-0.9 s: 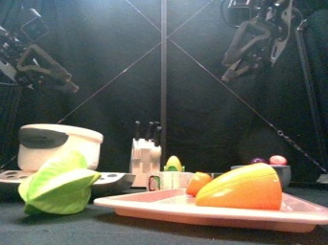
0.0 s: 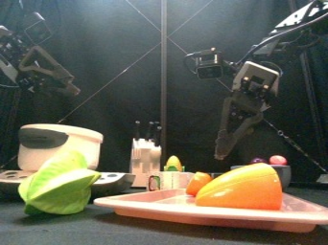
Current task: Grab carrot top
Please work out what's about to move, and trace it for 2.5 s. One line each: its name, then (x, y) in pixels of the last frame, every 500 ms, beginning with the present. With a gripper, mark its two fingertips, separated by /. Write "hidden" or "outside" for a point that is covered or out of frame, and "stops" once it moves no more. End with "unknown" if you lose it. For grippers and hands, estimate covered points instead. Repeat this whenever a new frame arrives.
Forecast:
small orange carrot top: (198, 184) (194, 184) (190, 184) (186, 185) stops
right gripper: (218, 157)/(219, 159) (209, 170)/(211, 169) (200, 183)/(203, 180) (191, 196)/(195, 191) stops

